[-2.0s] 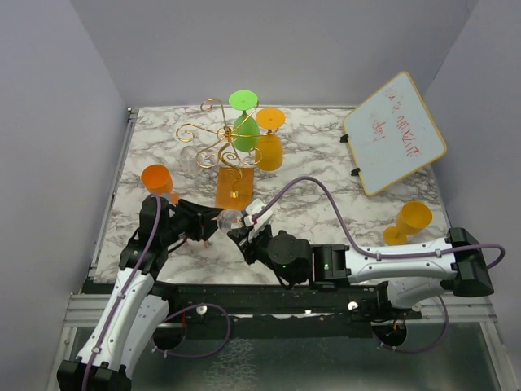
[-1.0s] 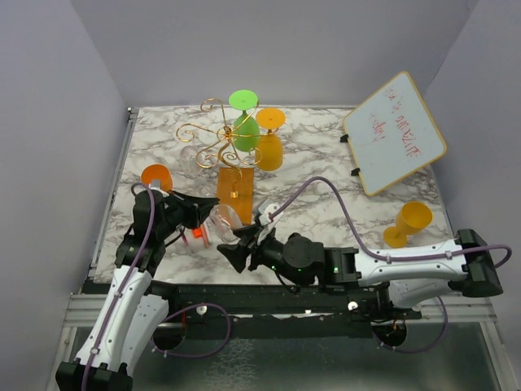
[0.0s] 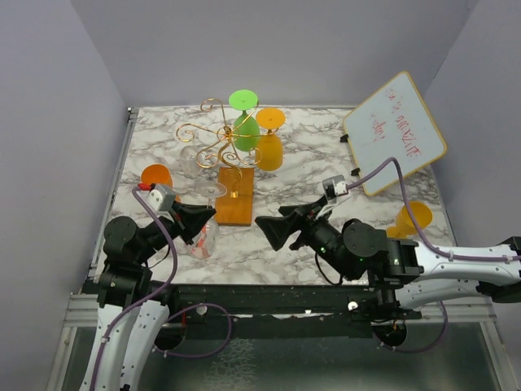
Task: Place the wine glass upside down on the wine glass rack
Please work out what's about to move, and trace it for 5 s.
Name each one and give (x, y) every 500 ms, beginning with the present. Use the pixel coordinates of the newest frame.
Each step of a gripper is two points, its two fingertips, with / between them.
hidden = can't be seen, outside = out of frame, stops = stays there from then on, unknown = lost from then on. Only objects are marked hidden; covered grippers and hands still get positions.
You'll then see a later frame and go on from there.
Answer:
clear wine glass: (204, 231) (217, 206) (221, 196) (221, 186) (214, 182) (212, 180) (210, 182) (216, 189) (217, 182) stops
robot's left gripper: (216, 208)/(216, 208) (228, 189)/(228, 189) (228, 178)/(228, 178) (225, 165)/(225, 165) (217, 162)/(217, 162) (209, 156)/(209, 156) (207, 164)/(207, 164) (222, 170)/(222, 170) (209, 168)/(224, 180) (191, 178)/(212, 186) (192, 187)/(216, 193)
robot's right gripper: (258, 216)/(279, 207) (279, 206)/(299, 201) (284, 203)/(304, 199) (280, 205)/(302, 201) (282, 206)/(302, 203) (284, 206)/(304, 203) (288, 206)/(308, 204) (290, 205)/(309, 204) (291, 204)/(311, 203) (290, 205)/(320, 201) (312, 184)/(343, 186)

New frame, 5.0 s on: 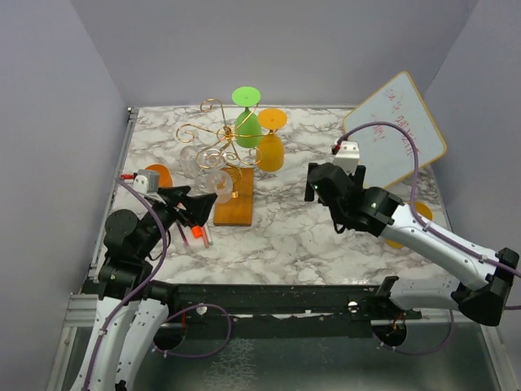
yellow wine glass: (409, 222) (409, 222) (408, 223) (405, 223) (398, 221) (395, 213) (377, 172) (396, 152) (380, 145) (375, 145) (370, 147)
robot's left gripper: (193, 187)/(216, 193) (194, 171)/(217, 189) (206, 162)/(226, 183) (218, 142)/(234, 162) (222, 144)/(237, 160) (225, 142)/(239, 155) (248, 131)/(257, 129) (304, 131)/(316, 123) (342, 132)/(355, 128) (342, 129)/(356, 124) (348, 124)/(352, 123)
robot's right gripper: (313, 184)/(344, 186) (378, 196)/(407, 208) (384, 203)/(403, 213) (391, 204)/(391, 204) (386, 203)/(392, 206) (388, 203)/(388, 203) (384, 163)/(384, 163) (405, 152)/(405, 152) (396, 148)/(396, 148) (392, 148)/(392, 148) (388, 152)/(388, 152)

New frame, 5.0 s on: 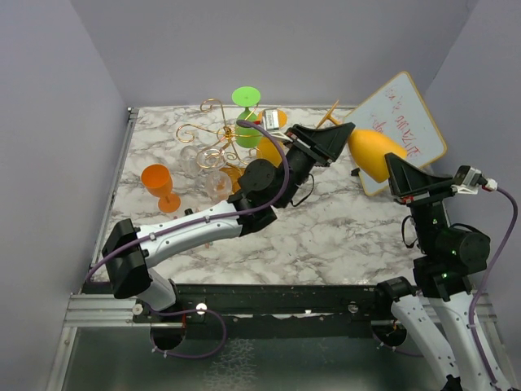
yellow wine glass: (370, 147) (369, 147) (348, 164) (308, 185) (274, 201) (258, 201) (257, 201) (260, 201) (267, 187) (269, 166) (256, 157)
robot's left gripper: (348, 124)/(352, 123) (351, 121)/(351, 121) (341, 143)/(341, 143) (309, 169)/(309, 169) (279, 189)/(279, 189) (263, 187)/(263, 187) (262, 188)/(262, 188) (265, 190)/(265, 190) (253, 187)/(268, 198) (229, 164)/(251, 178) (216, 154)/(240, 165)
robot's right gripper: (388, 152)/(387, 152) (388, 155)/(385, 156) (394, 163)/(396, 177) (357, 160)/(368, 170) (325, 164)/(333, 167) (299, 169)/(304, 175) (274, 179)/(277, 183) (270, 179)/(270, 180) (279, 168)/(279, 169) (282, 148)/(283, 148) (265, 139)/(265, 139)

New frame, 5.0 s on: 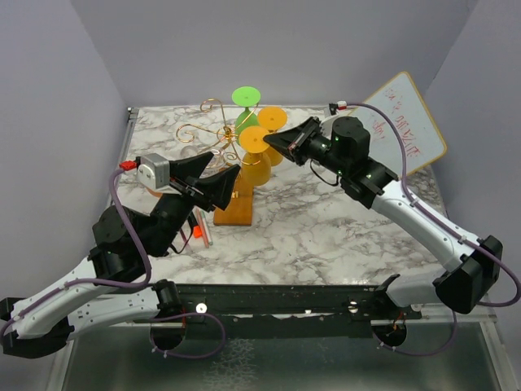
yellow wine glass: (256, 157) (246, 161) (247, 165) (251, 168) (254, 172) stops
orange wine glass: (160, 187) (160, 187) (160, 187) (160, 187) (160, 187) (160, 187) (160, 187) (160, 187) (160, 187) (156, 180) (145, 158)
robot's left gripper: (217, 154)/(240, 165) (215, 153)/(239, 163) (213, 154)/(238, 162) (214, 155)/(239, 163) (211, 155)/(236, 161) (200, 151)/(234, 157) (200, 126)/(241, 130) (142, 102)/(180, 98) (103, 155)/(124, 143) (130, 181)/(147, 169) (143, 186)/(148, 182)
robot's right gripper: (266, 139)/(266, 139) (256, 142)/(256, 142) (257, 146)/(257, 146) (262, 149)/(262, 149) (270, 149)/(271, 149) (268, 147)/(275, 153) (289, 142)/(299, 151) (301, 151)/(312, 160) (303, 159)/(316, 168) (303, 163)/(315, 173) (303, 166)/(315, 175)

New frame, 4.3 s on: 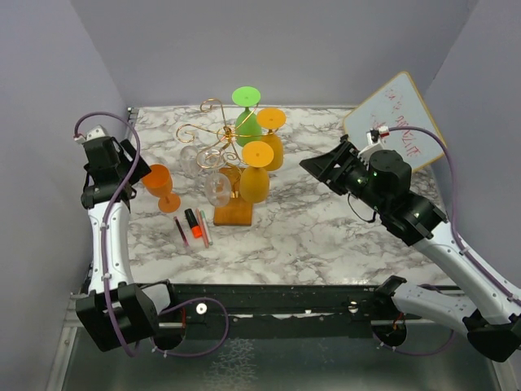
orange wine glass: (160, 187) (148, 165) (137, 144) (123, 120) (147, 85) (181, 77) (233, 85) (283, 107) (314, 128) (312, 132) (310, 136)
robot's left gripper: (122, 177)/(143, 164) (139, 186)/(149, 179) (142, 177)/(142, 177) (102, 121)/(102, 121) (118, 79)/(118, 79) (149, 73)/(149, 73) (212, 81)/(212, 81) (267, 98)/(267, 98) (286, 116)/(286, 116) (287, 124)/(287, 124) (284, 135)/(284, 135)
robot's right gripper: (303, 162)/(315, 171) (303, 165)/(315, 175) (306, 166)/(318, 176) (307, 166)/(319, 175) (306, 165)/(318, 174) (299, 150)/(307, 157) (293, 142)/(295, 145) (312, 123)/(307, 130) (345, 111)/(339, 119) stops

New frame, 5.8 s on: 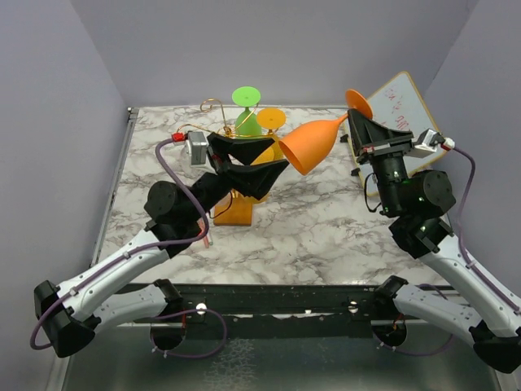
orange wine glass: (318, 139) (327, 167) (321, 195) (315, 203) (315, 206) (309, 202) (286, 172) (228, 120) (149, 106) (140, 123) (164, 158)
robot's left gripper: (275, 140)/(287, 159) (285, 138)/(298, 156) (322, 169)/(330, 178) (327, 175)/(330, 179) (332, 182)/(332, 182) (328, 185)/(328, 185) (298, 148)/(298, 148) (226, 82)/(226, 82) (149, 65)/(149, 65) (131, 103)/(131, 103) (169, 138)/(169, 138)
robot's right gripper: (353, 110)/(352, 110) (357, 130)/(357, 130) (337, 160)/(337, 160) (327, 165)/(327, 165) (326, 166)/(327, 166) (337, 175)/(341, 165) (349, 177)/(352, 166) (349, 173)/(353, 163) (338, 168)/(343, 161) stops

